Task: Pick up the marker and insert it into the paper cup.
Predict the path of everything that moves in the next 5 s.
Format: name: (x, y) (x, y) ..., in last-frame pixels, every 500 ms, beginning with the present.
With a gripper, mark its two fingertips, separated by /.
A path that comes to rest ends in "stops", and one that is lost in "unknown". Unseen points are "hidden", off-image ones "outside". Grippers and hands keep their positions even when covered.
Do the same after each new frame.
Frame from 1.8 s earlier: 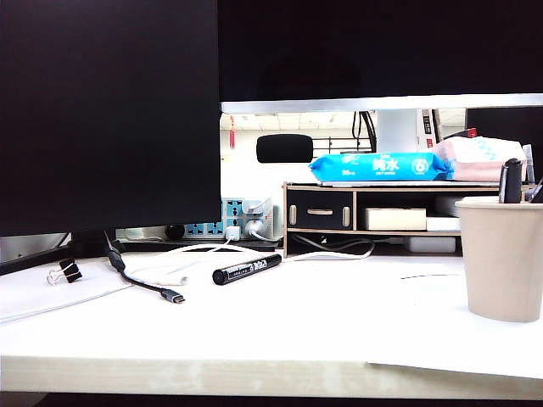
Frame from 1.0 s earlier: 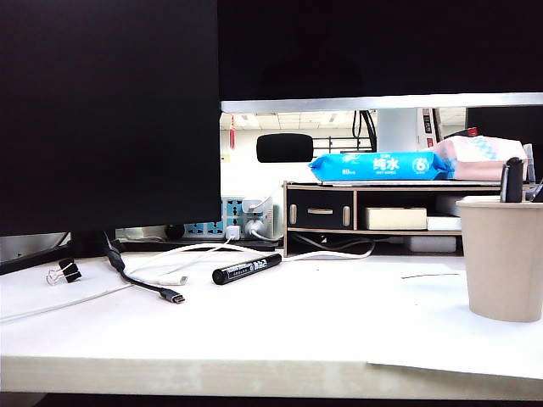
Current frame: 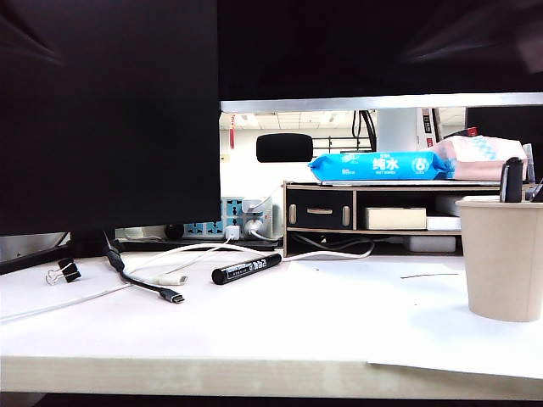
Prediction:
robot's left gripper: (47, 53)/(47, 53) (117, 117)/(117, 117) (100, 145)/(100, 145) (99, 146)/(99, 146) (99, 146)/(99, 146) (101, 145)/(101, 145) (104, 144)/(104, 144) (106, 144)/(106, 144) (104, 147)/(104, 147) stops
robot's right gripper: (427, 51)/(427, 51) (289, 132)/(289, 132) (245, 168)/(245, 168) (243, 205)/(250, 209) (233, 203)/(246, 212) (233, 210)/(248, 218) (217, 201)/(244, 218) (236, 222)/(255, 232) (241, 233)/(261, 242) (241, 247)/(261, 256) (236, 262)/(256, 271)

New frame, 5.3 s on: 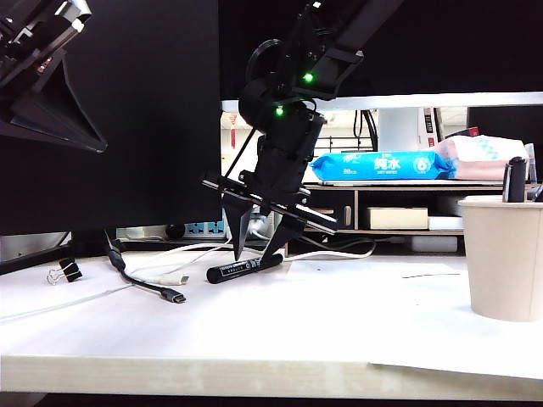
black marker: (244, 268) (246, 269) (247, 269) (248, 269) (249, 268) (246, 264) (255, 191) (281, 90) (304, 20) hidden hidden
robot's left gripper: (104, 149)/(104, 149) (104, 149)/(104, 149) (104, 149)/(104, 149) (104, 149)/(104, 149) (104, 149)/(104, 149) (103, 150)/(103, 150) (101, 153)/(101, 153) (113, 144)/(113, 144) (133, 117)/(133, 117) (150, 80)/(150, 80) (159, 53)/(159, 53)
robot's right gripper: (234, 262)/(255, 271) (237, 262)/(257, 271) (240, 267)/(256, 274) (241, 269)/(254, 274) (243, 269)/(252, 273) (236, 268)/(246, 272) (247, 194)/(256, 199) (264, 101)/(274, 106) (297, 20)/(307, 26) outside outside

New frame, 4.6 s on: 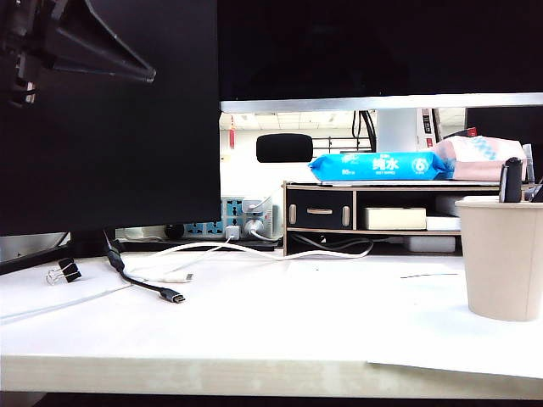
black marker: hidden hidden hidden hidden (508, 48) (507, 95) (487, 133) (484, 149) (485, 158) stops
robot's left gripper: (151, 78)/(151, 78) (160, 52)/(160, 52) (220, 2)/(220, 2) (360, 17)/(360, 17) (390, 61)/(390, 61) (412, 78)/(412, 78) (416, 108)/(416, 108) (417, 119)/(417, 119) stops
robot's right gripper: outside outside outside outside (488, 29)/(501, 33) (505, 88)/(518, 91) (472, 130)/(485, 133) (473, 139)/(485, 143) (475, 151)/(488, 154) (478, 159)/(491, 162) (477, 158)/(492, 162)

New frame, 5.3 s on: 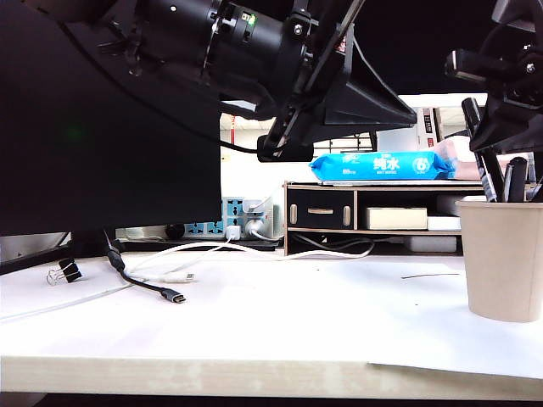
black marker: (484, 158) (486, 220) (489, 225) (491, 229) stops
robot's left gripper: (417, 120)/(417, 120) (418, 120)/(418, 120) (418, 119)/(418, 119) (418, 119)/(418, 119) (414, 83)/(414, 83) outside outside outside outside stops
robot's right gripper: (472, 148)/(489, 152) (469, 147)/(490, 152) (468, 144)/(488, 149) (476, 73)/(495, 81) (532, 20)/(540, 25) outside outside outside outside stops

